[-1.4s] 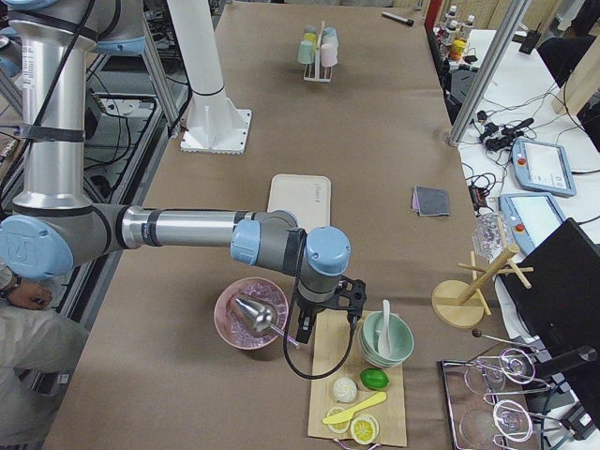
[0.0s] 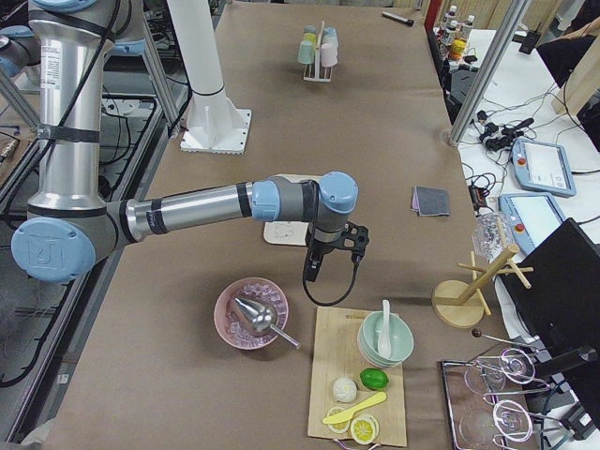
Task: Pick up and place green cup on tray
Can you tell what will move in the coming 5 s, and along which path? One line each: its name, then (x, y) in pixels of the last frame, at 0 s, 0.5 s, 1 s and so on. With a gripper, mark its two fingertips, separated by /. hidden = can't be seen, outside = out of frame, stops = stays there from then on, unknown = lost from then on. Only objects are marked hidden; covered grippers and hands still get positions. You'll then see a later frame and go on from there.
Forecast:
robot's left gripper: outside outside outside outside outside outside outside/(343, 0) (335, 5)/(337, 13) (324, 16)/(326, 24) (318, 20)/(318, 28) (309, 29)/(307, 37)
robot's right gripper: (317, 250)/(310, 279) (315, 232)/(308, 258) (305, 229)/(302, 253) (304, 231)/(299, 254) (305, 232)/(300, 255) (304, 234)/(300, 253) (301, 236)/(298, 252) (298, 241)/(297, 249) (297, 243)/(296, 250) stops

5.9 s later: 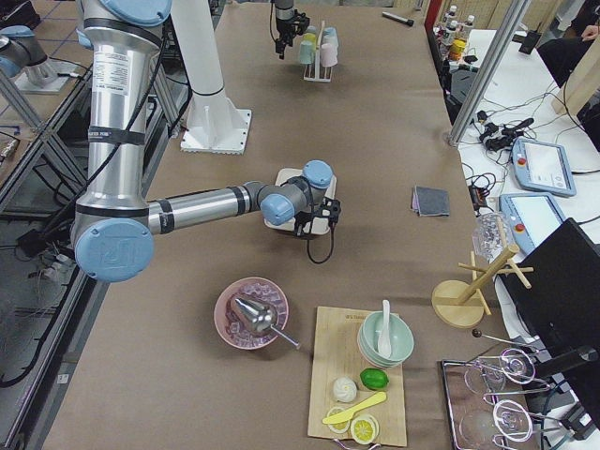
cream rectangular tray: (301, 202) (300, 193) (300, 185) (313, 163) (318, 145) (321, 129) (319, 118) (312, 116) (310, 117) (309, 120) (310, 123)
robot's left gripper: (289, 48)/(281, 59) (283, 48)/(271, 62) (290, 48)/(275, 60) (289, 50)/(274, 58) (288, 52)/(274, 54) (289, 56)/(277, 54) (296, 55)/(285, 51) (303, 54)/(292, 49) (305, 54)/(295, 48) (308, 57)/(298, 51) (309, 59)/(299, 53)
robot's right gripper: (297, 232)/(297, 234) (295, 226)/(295, 227) (297, 218)/(297, 219) (314, 196)/(314, 197) (318, 173)/(318, 174) (324, 154)/(324, 155) (320, 141)/(320, 142) (313, 137)/(313, 138) (310, 142)/(310, 143) stops

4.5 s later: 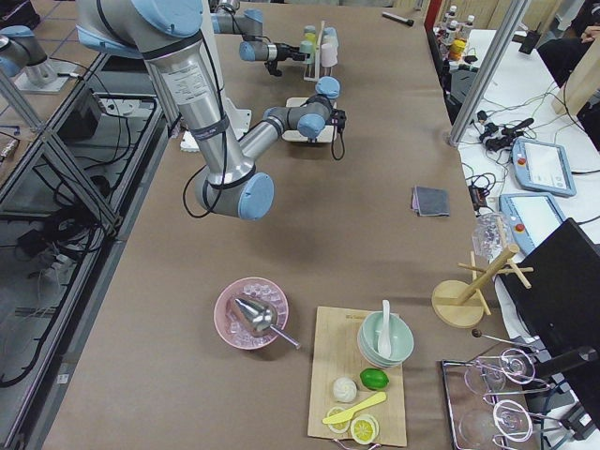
robot's right gripper: (310, 143)/(310, 144) (310, 140)/(310, 146) (323, 136)/(321, 154) (337, 160)/(339, 181) (341, 207)/(346, 232) (343, 231)/(349, 258) (324, 257)/(328, 287) (320, 272)/(322, 304) (318, 281)/(318, 313) stops

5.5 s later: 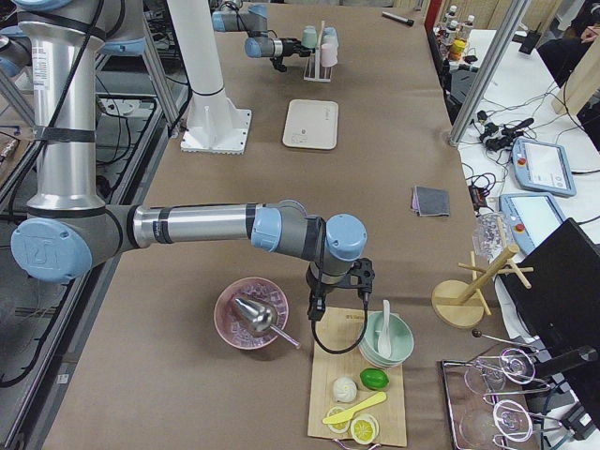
green cup: (309, 38) (309, 35) (308, 31) (309, 30) (309, 29) (312, 33) (317, 39) (321, 46) (323, 66) (321, 81) (318, 91)
robot's left gripper: (313, 51)/(306, 45) (312, 47)/(305, 41) (312, 43)/(304, 36) (312, 39)/(304, 34) (313, 41)/(305, 38) (317, 38)/(308, 36) (322, 40)/(313, 40) (329, 49)/(320, 55) (332, 67)/(323, 78) (330, 76)/(321, 89) (323, 89)/(315, 101)

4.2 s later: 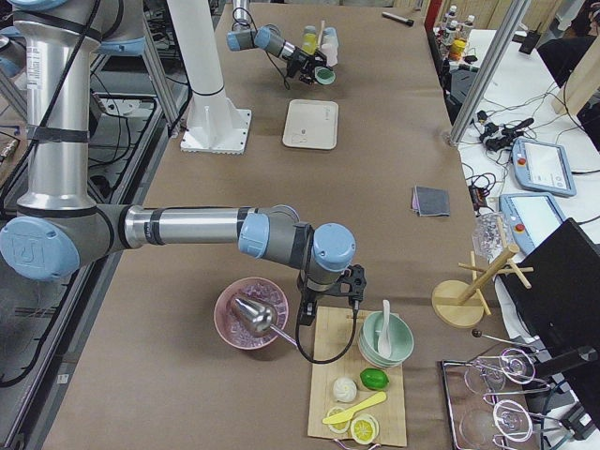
green cup: (323, 74) (320, 85) (317, 95) (316, 102) (317, 104) (318, 109) (319, 113) (319, 116) stops
robot's left gripper: (331, 71)/(323, 83) (328, 79)/(319, 93) (322, 94)/(314, 106) (322, 103)/(314, 113) (325, 103)/(316, 113) (325, 108)/(317, 118) (325, 111)/(317, 121) (325, 110)/(315, 121) (325, 110)/(315, 121) (325, 110)/(315, 120) (327, 105)/(315, 117)

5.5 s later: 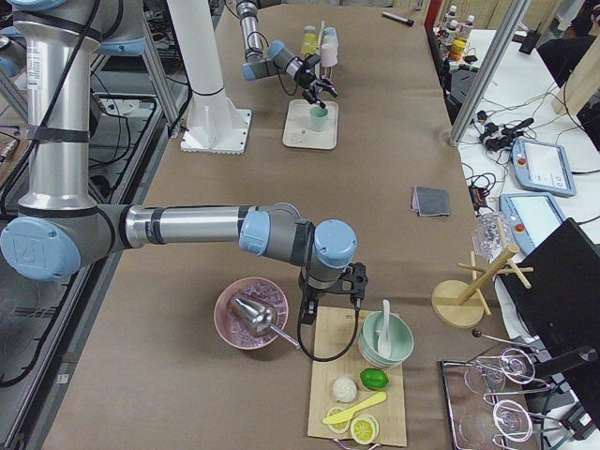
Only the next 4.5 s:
robot's left gripper: (335, 97)/(325, 108) (352, 84)/(342, 94) (372, 58)/(364, 67) (384, 27)/(380, 35) outside/(383, 5) outside outside outside outside outside

